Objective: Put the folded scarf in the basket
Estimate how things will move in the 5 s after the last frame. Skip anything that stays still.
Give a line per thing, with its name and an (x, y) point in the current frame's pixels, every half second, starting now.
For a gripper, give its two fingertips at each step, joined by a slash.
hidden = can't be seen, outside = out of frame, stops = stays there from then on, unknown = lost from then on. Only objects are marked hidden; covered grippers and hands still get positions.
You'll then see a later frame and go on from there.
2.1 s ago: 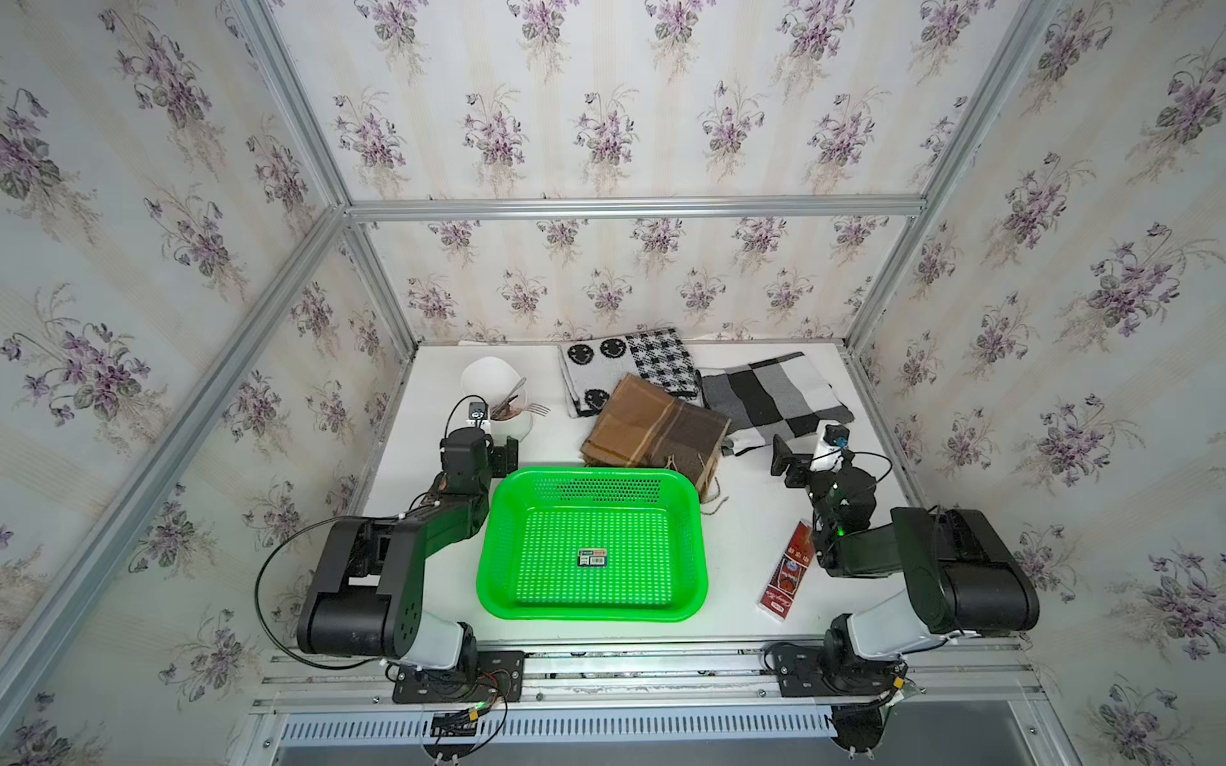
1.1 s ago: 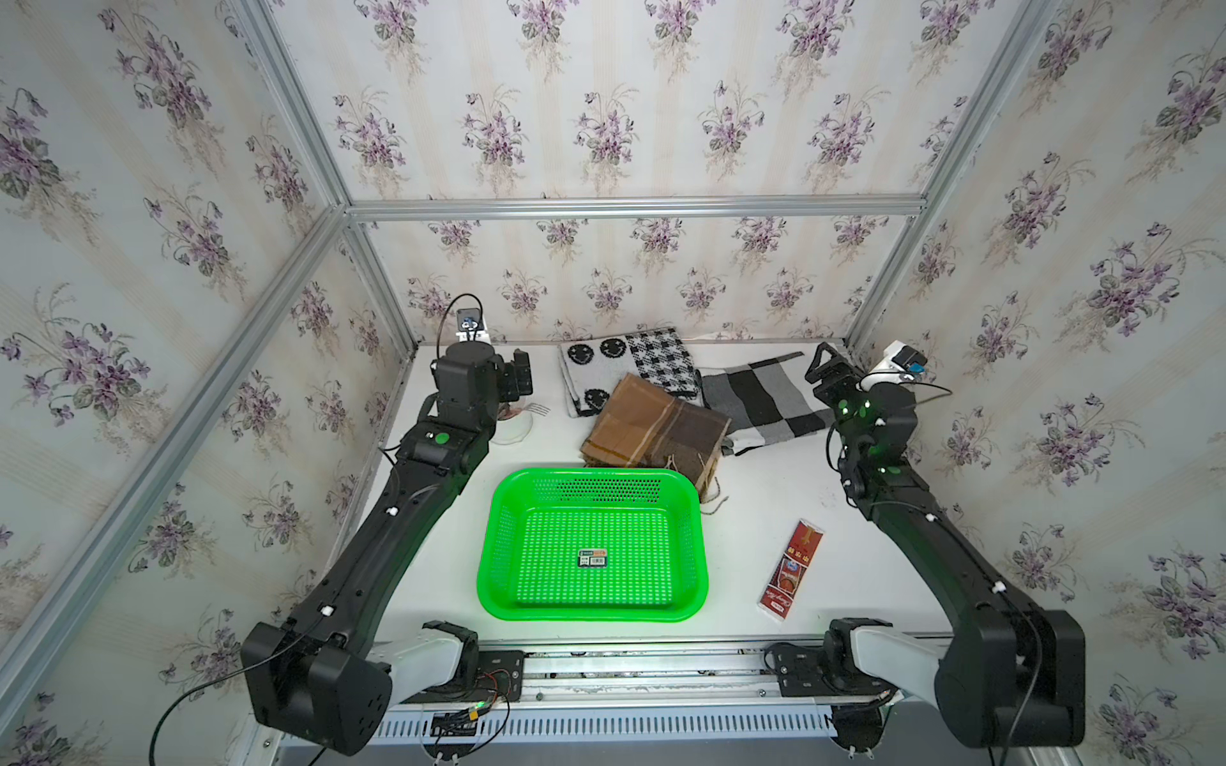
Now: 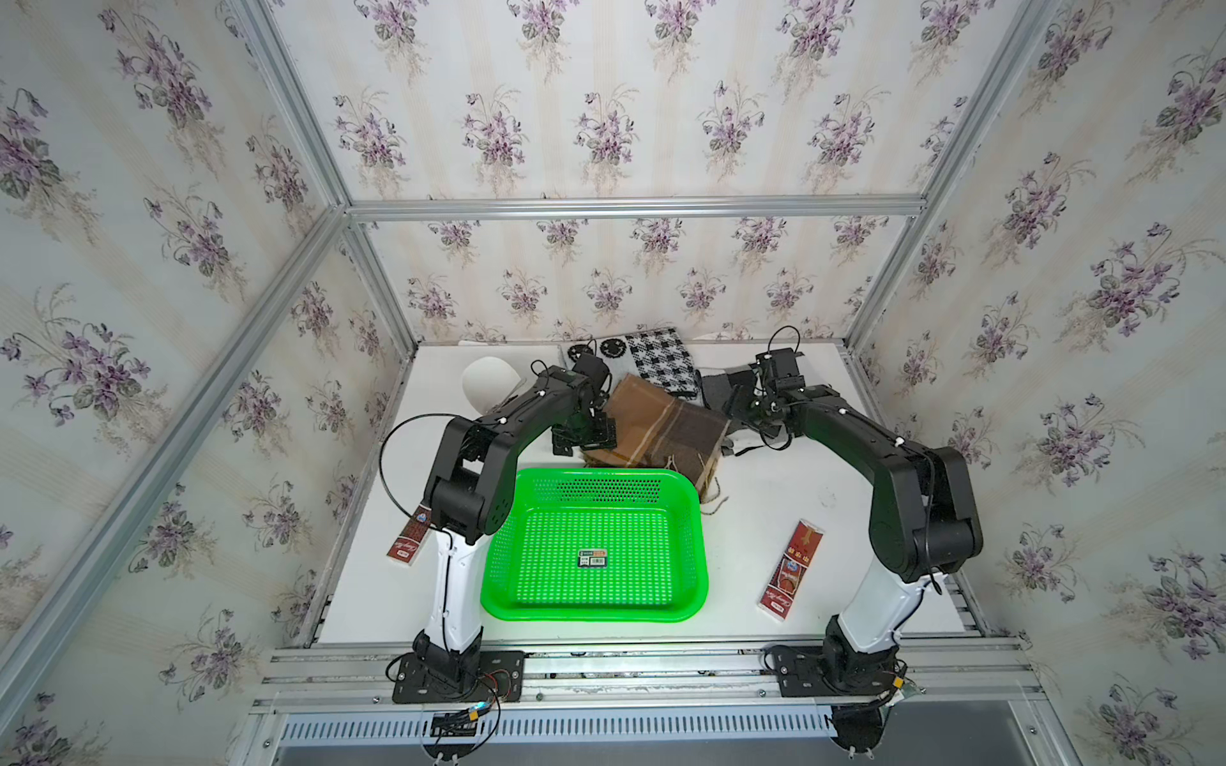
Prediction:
brown plaid scarf: (655, 433) (656, 433) (659, 433) (659, 431) (659, 429) (661, 422) (663, 406) (646, 396) (606, 432) (586, 491) (585, 517)
robot's left gripper: (573, 454)/(610, 448) (593, 454)/(607, 450) (604, 445)/(606, 444) (608, 441)/(610, 441) (617, 426)/(619, 425) (623, 413)/(624, 412) (617, 398)/(619, 397) (595, 386)/(597, 385) (550, 443)/(552, 442) (529, 511)/(532, 510) (527, 539)/(530, 538)
robot's right gripper: (723, 408)/(748, 421) (724, 413)/(749, 425) (717, 413)/(735, 422) (715, 421)/(725, 426) (716, 413)/(717, 414) (713, 397)/(714, 398) (717, 373)/(718, 374) (712, 348)/(713, 348) (667, 375)/(668, 375) (632, 426)/(634, 426) (640, 458)/(641, 458)

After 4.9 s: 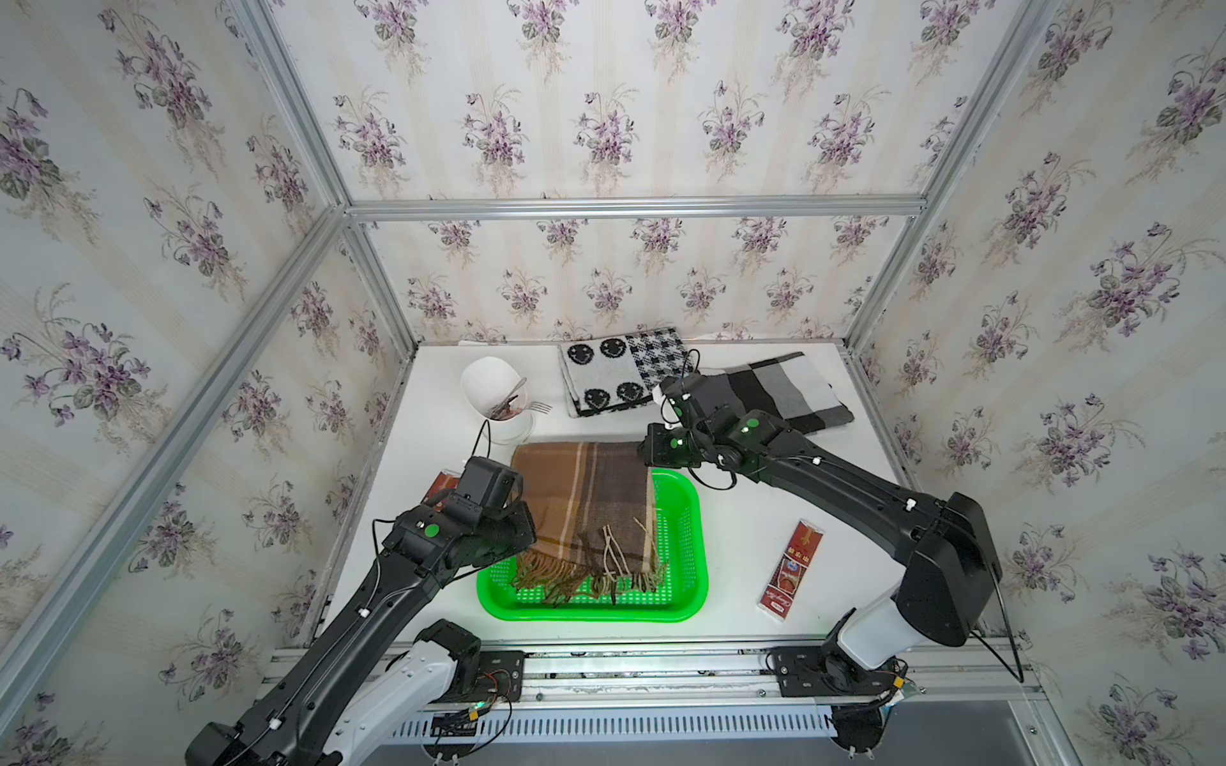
brown plaid scarf: (584, 515) (586, 523) (590, 534) (592, 539) stops
robot's left gripper: (527, 534)/(530, 533) (530, 541)/(533, 540) (530, 566)/(532, 565) (531, 576)/(533, 575) (530, 584)/(532, 583) (522, 587)/(543, 579) (520, 551)/(553, 540) (525, 544)/(553, 536) (632, 439)/(659, 433) (715, 440)/(749, 421) (725, 459)/(750, 441)
robot's right gripper: (638, 451)/(639, 452) (645, 459)/(647, 459) (652, 467)/(653, 467) (651, 476)/(652, 476) (646, 484)/(648, 484) (649, 492)/(652, 492) (650, 471)/(667, 472) (670, 475)/(689, 477) (775, 411)/(795, 425) (809, 401)/(827, 418) (800, 413)/(816, 429)

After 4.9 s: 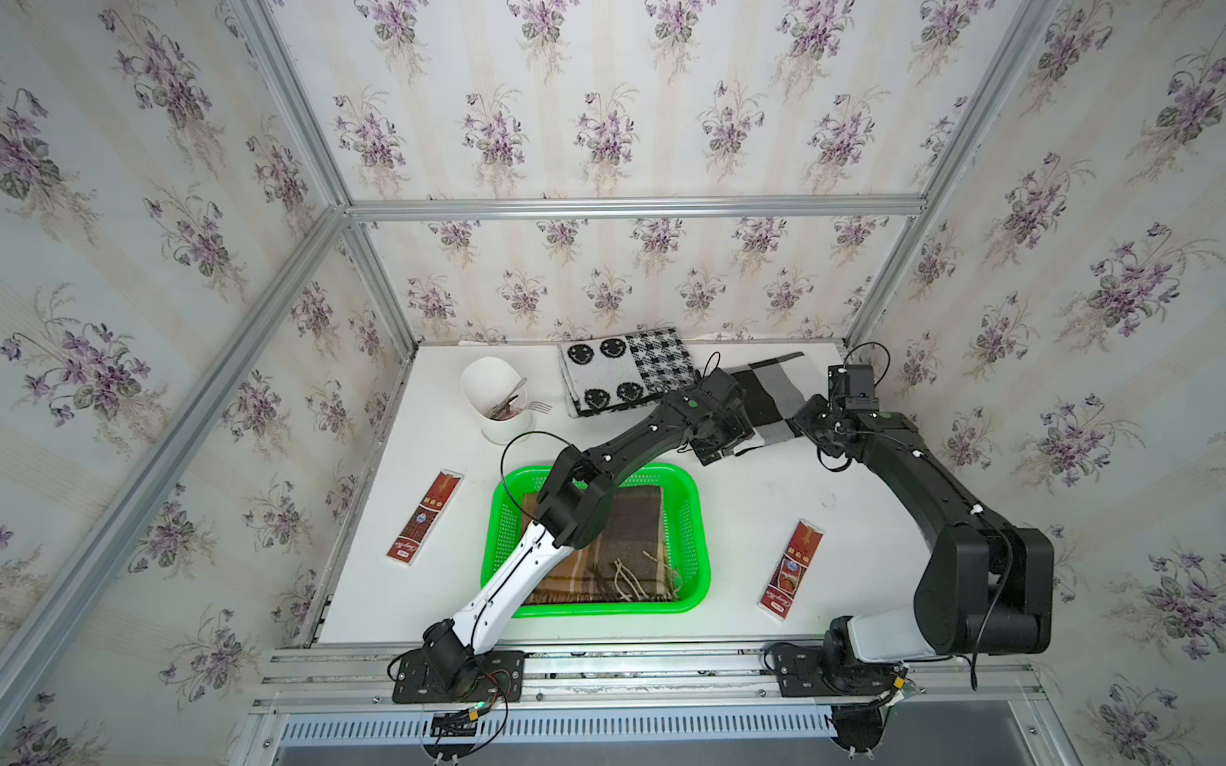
grey, black and white checked scarf: (774, 400) (768, 407) (760, 424) (755, 437) (756, 438) (759, 442) (764, 441) (773, 426) (762, 416) (666, 473) (604, 511)
robot's left gripper: (721, 455)/(750, 436) (734, 452)/(736, 449) (710, 446)/(712, 446) (694, 456)/(696, 455) (699, 452)/(701, 451) (704, 449)/(706, 448) (717, 437)/(719, 437) (722, 421)/(724, 420) (693, 418)/(695, 417) (586, 486)/(589, 486) (525, 531)/(528, 530)
robot's right gripper: (798, 416)/(816, 431) (803, 416)/(820, 432) (808, 390)/(831, 413) (809, 411)/(833, 431) (792, 414)/(815, 431) (794, 417)/(794, 417) (793, 403)/(795, 404) (804, 386)/(806, 387) (790, 368)/(792, 370) (695, 420)/(697, 422) (661, 459)/(663, 460)

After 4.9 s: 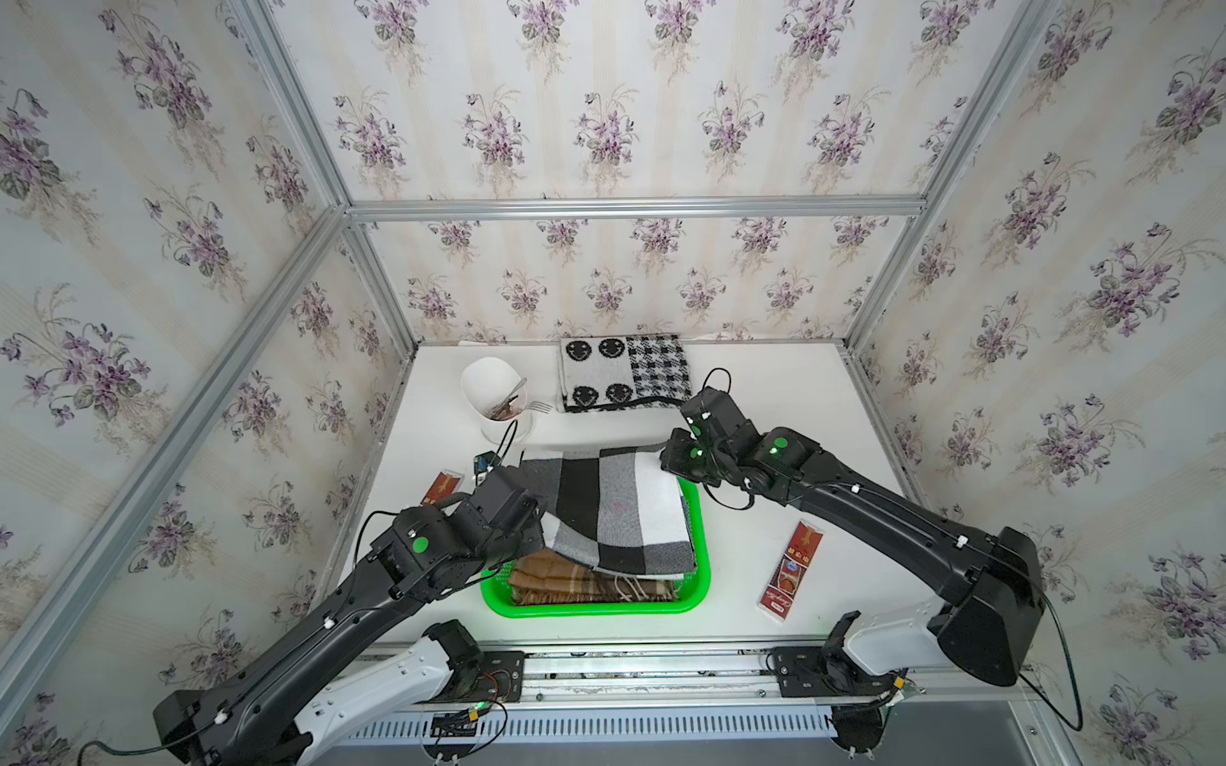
grey, black and white checked scarf: (605, 509) (600, 515) (597, 520) (596, 526) stops
robot's left gripper: (528, 528)/(530, 527) (522, 542)/(524, 541) (515, 559)/(517, 558) (515, 575)/(517, 574) (513, 583)/(516, 582) (512, 588)/(515, 587) (495, 575)/(524, 564) (526, 508)/(554, 500) (554, 435)/(585, 424) stops
robot's right gripper: (663, 456)/(665, 457) (662, 467)/(665, 468) (662, 467)/(665, 468) (662, 479)/(664, 479) (665, 486)/(668, 487) (665, 490)/(667, 490) (662, 475)/(680, 481) (681, 412)/(702, 422) (675, 385)/(696, 402) (667, 379)/(686, 395) (684, 392)/(685, 393)

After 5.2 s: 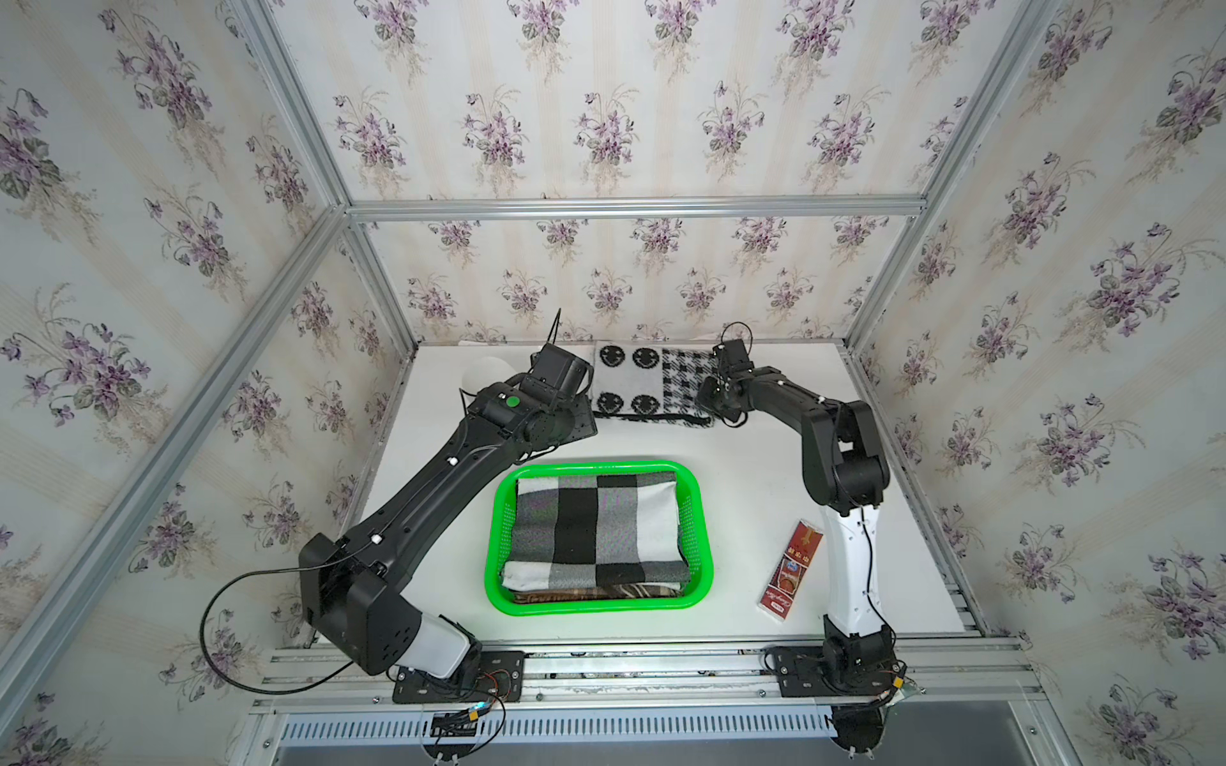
smiley and houndstooth scarf: (657, 383) (701, 425) (703, 427) (703, 427) (699, 411) (692, 388) (633, 439) (603, 496) (596, 514) (597, 520) (598, 524)
robot's left gripper: (557, 430)/(588, 421) (610, 407)/(645, 399) (630, 418)/(659, 413) (649, 428)/(654, 427) (666, 390)/(668, 390) (657, 367)/(659, 367) (590, 418)/(592, 417) (543, 487)/(546, 486) (531, 512)/(534, 511) (527, 525)/(530, 525) (525, 540)/(528, 539)
robot's right gripper: (705, 407)/(707, 408) (757, 461)/(759, 462) (760, 457)/(762, 458) (757, 455)/(760, 457) (751, 415)/(753, 416) (748, 386)/(750, 387) (687, 424)/(689, 425) (660, 484)/(662, 484) (658, 511)/(661, 511) (663, 528)/(666, 529) (670, 542)/(672, 542)

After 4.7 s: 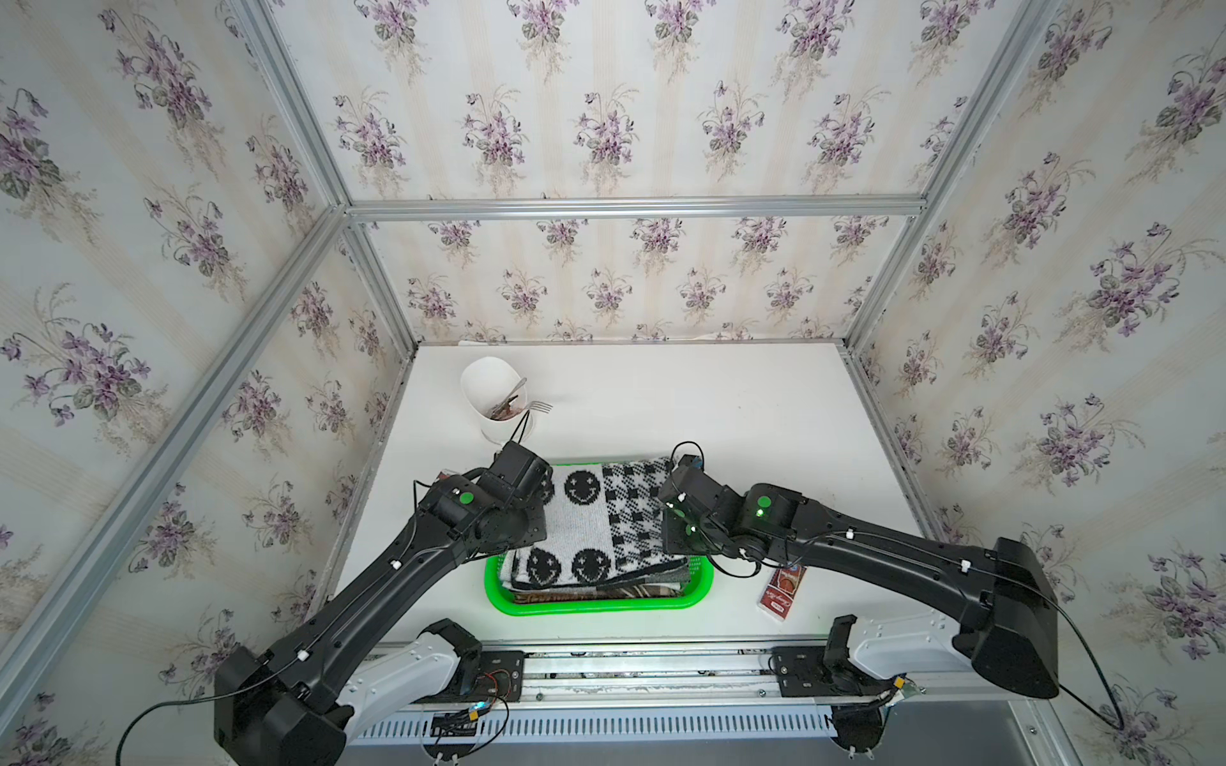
robot's left gripper: (526, 532)/(529, 531) (525, 541)/(528, 540) (529, 542)/(532, 542) (546, 535)/(552, 535) (530, 523)/(547, 522) (531, 520)/(540, 520) (513, 527)/(542, 523) (530, 571)/(546, 567) (524, 555)/(525, 554) (488, 535)/(543, 520) (410, 484)/(465, 458)
robot's right gripper: (667, 534)/(669, 534) (670, 543)/(673, 544) (675, 549)/(677, 549) (692, 545)/(696, 546) (691, 532)/(713, 534) (696, 548)/(706, 549) (695, 551)/(697, 551) (694, 547)/(702, 548) (695, 542)/(713, 544) (724, 466)/(773, 480) (821, 385)/(870, 412)

